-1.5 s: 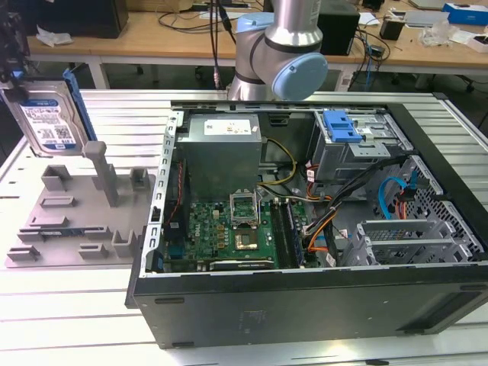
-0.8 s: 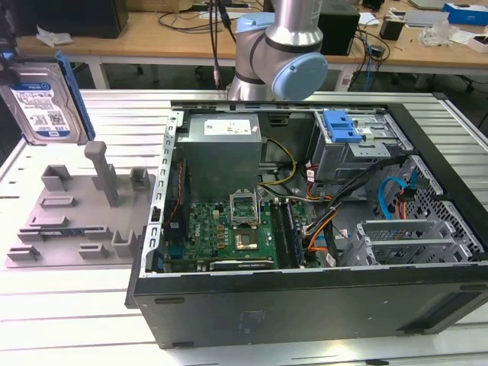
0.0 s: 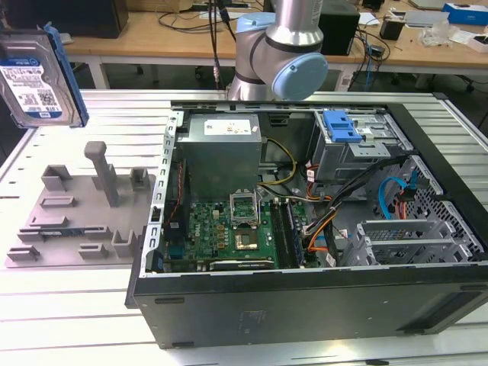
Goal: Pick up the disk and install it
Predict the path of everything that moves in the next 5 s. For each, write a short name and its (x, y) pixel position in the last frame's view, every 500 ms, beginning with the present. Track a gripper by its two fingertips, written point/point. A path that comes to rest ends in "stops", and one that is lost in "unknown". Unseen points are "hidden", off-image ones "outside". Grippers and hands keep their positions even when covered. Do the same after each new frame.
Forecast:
hard disk in blue caddy: (33, 78) (36, 73) (39, 69) (43, 65) (46, 60) (54, 60) (66, 62) (77, 64) (89, 67) (104, 69) (124, 72)
gripper: (9, 59)/(1, 68) outside outside (3, 31)/outside (16, 33)/(7, 42) (26, 35)/(18, 44) (39, 37)/(31, 46) (54, 39)/(47, 49) (66, 41)/(59, 50) (83, 43)/(76, 52) (103, 45)/(98, 55)

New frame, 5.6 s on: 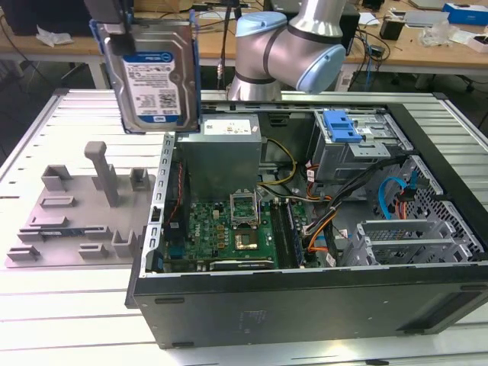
hard disk in blue caddy: (151, 77) (175, 81) (194, 85) (215, 91) (230, 96) (244, 103) (262, 110) (278, 118) (295, 126) (317, 135) (320, 136)
gripper: (134, 49)/(130, 59) (155, 52)/(152, 63) (176, 56)/(175, 66) (194, 60)/(194, 72) (207, 65)/(207, 77) (225, 73)/(226, 85) (240, 79)/(242, 92) (257, 85)/(260, 99) (272, 91)/(276, 106) (296, 101)/(301, 116) (297, 100)/(303, 116)

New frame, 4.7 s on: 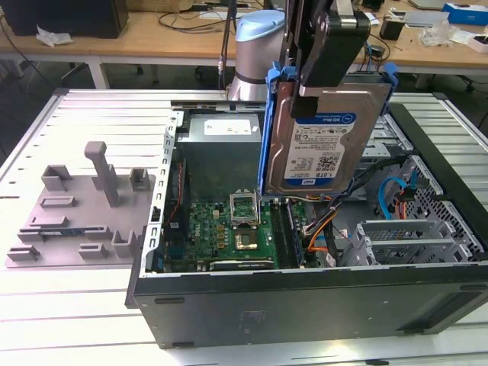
hard disk in blue caddy: (320, 136) (320, 136) (320, 136) (327, 138) (337, 143) (348, 147) (358, 151) (371, 155) (385, 157) (402, 158) (418, 159)
gripper: (297, 101)/(303, 117) (297, 100)/(303, 116) (297, 100)/(303, 116) (299, 101)/(304, 117) (318, 111)/(325, 128) (332, 115)/(340, 133) (337, 116)/(346, 134) (350, 119)/(359, 138) (366, 121)/(376, 140) (386, 122)/(397, 141) (400, 122)/(412, 141)

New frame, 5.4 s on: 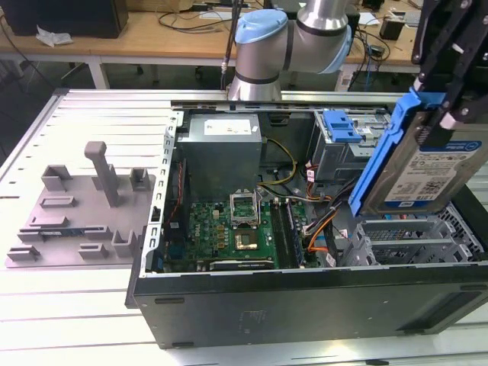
hard disk in blue caddy: (431, 159) (436, 158) (441, 158) (446, 158) (451, 158) (451, 158) (452, 158) (452, 158) (451, 160) (450, 162) (450, 164)
gripper: (415, 122)/(428, 141) (435, 121)/(449, 140) (439, 122)/(454, 141) (439, 122)/(454, 141) (438, 121)/(453, 139) (439, 120)/(453, 139) (440, 121)/(454, 139) (439, 121)/(453, 140) (438, 123)/(452, 141) (437, 125)/(451, 144) (436, 126)/(450, 145)

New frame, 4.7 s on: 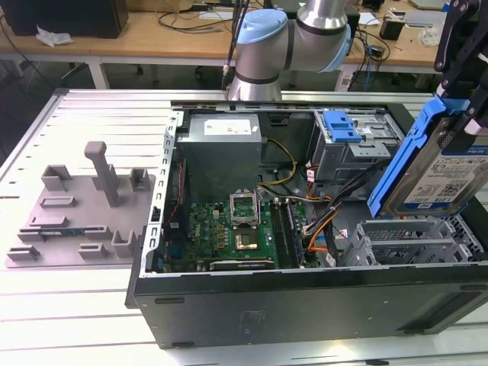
hard disk in blue caddy: (450, 163) (449, 164) (449, 166) (448, 167) (448, 169) (447, 171) (446, 173) (446, 175) (445, 177) (443, 180) (442, 181)
gripper: (436, 126)/(450, 144) (436, 127)/(450, 146) (436, 128)/(450, 147) (435, 129)/(449, 148) (435, 131)/(449, 150) (434, 134)/(448, 153) (434, 137)/(448, 156) (435, 138)/(448, 158) (433, 141)/(446, 161) (431, 145)/(444, 164) (430, 147)/(443, 166)

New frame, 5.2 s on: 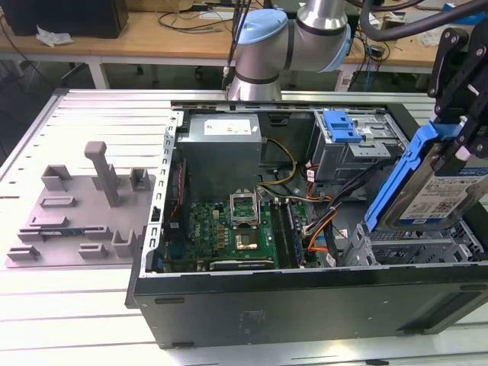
hard disk in blue caddy: (441, 182) (441, 184) (440, 187) (439, 190) (437, 193) (434, 197) (431, 202) (428, 208) (425, 214) (417, 227) (411, 236)
gripper: (431, 147)/(443, 166) (430, 150)/(443, 169) (429, 151)/(442, 171) (428, 154)/(441, 173) (426, 157)/(439, 176) (424, 161)/(437, 180) (418, 171)/(430, 190) (415, 176)/(426, 195) (413, 181)/(424, 200) (410, 185)/(421, 204) (409, 183)/(422, 208)

